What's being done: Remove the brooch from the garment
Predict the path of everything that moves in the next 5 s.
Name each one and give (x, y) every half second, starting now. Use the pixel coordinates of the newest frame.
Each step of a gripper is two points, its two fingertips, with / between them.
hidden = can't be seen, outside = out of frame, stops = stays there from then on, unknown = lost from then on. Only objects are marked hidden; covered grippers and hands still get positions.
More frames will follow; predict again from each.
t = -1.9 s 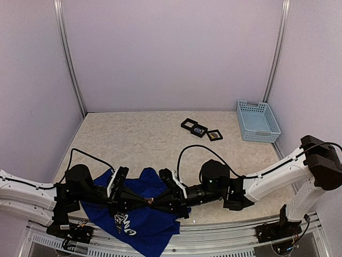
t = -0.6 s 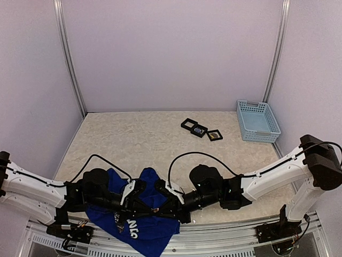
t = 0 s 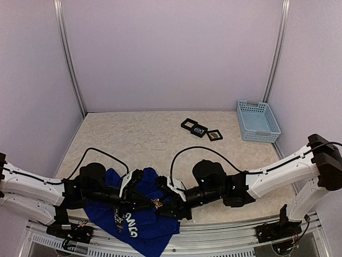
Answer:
gold brooch: (157, 203) (155, 199) (152, 196) (151, 195) (152, 194) (154, 191) (157, 188) (161, 184) (164, 181) (166, 177) (172, 169)
robot's left gripper: (154, 203)/(154, 204) (151, 193)/(151, 193) (150, 194)/(150, 194) (150, 196)/(150, 196) (149, 189)/(149, 204) (145, 181)/(148, 200) (149, 185)/(154, 204) (155, 192)/(158, 203) (160, 201)/(160, 201) (160, 202)/(160, 202) (145, 172)/(145, 172)
robot's right gripper: (155, 215)/(155, 205) (162, 196)/(164, 183) (157, 197)/(159, 188) (154, 196)/(155, 192) (154, 194)/(154, 194) (157, 191)/(157, 191) (162, 186)/(162, 186) (164, 183)/(164, 183) (166, 181)/(166, 181) (168, 178)/(168, 178) (176, 171)/(176, 170)

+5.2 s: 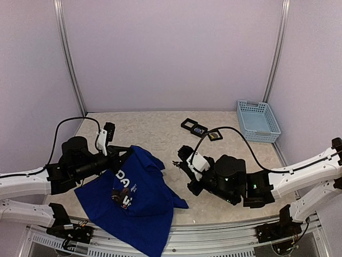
gold brooch: (176, 164) (183, 157) (181, 161) (179, 162) (166, 183) (162, 192) (163, 193) (163, 193) (157, 189) stops
blue printed T-shirt: (135, 199) (120, 171) (116, 173) stops
robot's left gripper: (131, 149)/(131, 149) (108, 103)/(109, 103) (115, 131)/(132, 131) (136, 167)/(147, 182) (151, 184)/(158, 200) (156, 189)/(159, 196) (159, 193)/(160, 196) (160, 195)/(161, 195) (150, 188)/(150, 188) (151, 191)/(151, 191) (152, 192)/(152, 192)
robot's right gripper: (180, 164)/(180, 164) (187, 158)/(187, 158) (185, 160)/(185, 160) (182, 163)/(182, 162) (170, 181)/(170, 181) (166, 190)/(166, 190) (165, 193)/(165, 192) (164, 195)/(165, 189) (171, 185)/(176, 168) (166, 204)/(168, 185) (163, 202)/(166, 184)

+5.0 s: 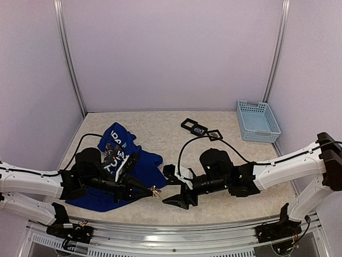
gold brooch: (156, 191) (158, 194) (159, 195) (160, 195) (161, 196) (160, 193) (156, 184) (157, 179) (156, 163) (152, 165) (151, 169)
robot's left gripper: (152, 192)/(152, 193) (154, 195)/(154, 195) (155, 196)/(155, 196) (156, 198)/(156, 198) (158, 198)/(157, 198) (156, 194)/(156, 194) (153, 186)/(153, 186) (154, 187)/(154, 187) (151, 153)/(151, 153) (148, 166)/(148, 166) (147, 172)/(147, 172)
robot's right gripper: (163, 202)/(166, 184) (163, 204)/(164, 187) (162, 205)/(162, 191) (161, 202)/(161, 193) (161, 202)/(161, 194) (162, 204)/(161, 189) (172, 197)/(175, 177) (176, 187)/(181, 168) (172, 136)/(183, 128) (164, 159)/(173, 156) (157, 170)/(162, 168)

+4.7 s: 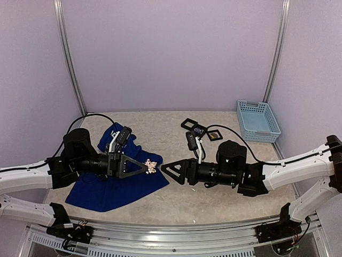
gold brooch: (151, 166) (151, 171) (152, 174) (153, 174) (150, 170) (148, 167) (146, 165) (148, 164) (148, 162) stops
robot's left gripper: (147, 168)/(147, 168) (147, 172)/(147, 172) (149, 176)/(149, 176) (150, 175)/(150, 175) (147, 171)/(147, 171) (144, 162)/(144, 162) (143, 166)/(143, 166) (144, 168)/(144, 168) (144, 165)/(144, 165) stops
robot's right gripper: (162, 168)/(170, 166) (157, 171)/(161, 168) (155, 172)/(157, 171) (152, 173)/(153, 172) (156, 168)/(159, 167) (154, 164)/(160, 162) (147, 170)/(154, 167) (145, 173)/(152, 169) (146, 169)/(152, 165) (145, 167)/(154, 162) (144, 165)/(151, 161)

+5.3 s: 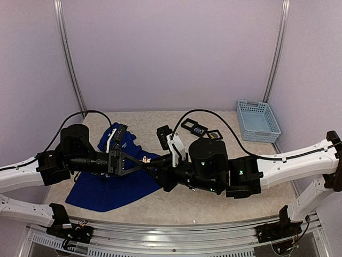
robot's right gripper: (143, 166)/(150, 162) (143, 165)/(148, 162) (145, 165)/(147, 163) (146, 164)/(146, 164) (145, 164)/(145, 164) (144, 164)/(144, 164) (143, 164)/(143, 164) (144, 162)/(144, 162) (145, 164)/(145, 164) (143, 163)/(149, 159) (161, 149)/(169, 146)

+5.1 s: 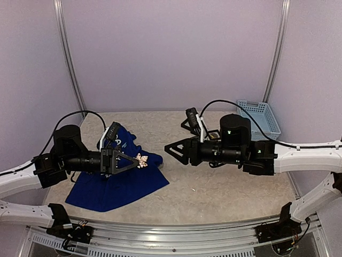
gold brooch: (142, 161) (148, 167) (150, 170) (151, 168) (174, 144) (198, 123) hidden hidden hidden hidden hidden
robot's left gripper: (138, 162)/(138, 162) (145, 170)/(145, 170) (146, 171)/(146, 171) (147, 171)/(147, 171) (133, 159)/(138, 156) (119, 155)/(128, 147) (112, 153)/(124, 145) (109, 153)/(124, 148) (113, 154)/(128, 150) (117, 155)/(133, 153) (120, 158)/(136, 156)
robot's right gripper: (165, 149)/(172, 147) (156, 162)/(158, 161) (155, 165)/(156, 165) (154, 168)/(154, 168) (174, 142)/(174, 142) (204, 119)/(204, 119) (200, 116)/(200, 116) (194, 117)/(194, 117) (193, 117)/(193, 117) (192, 119)/(193, 118) (191, 125)/(193, 121)

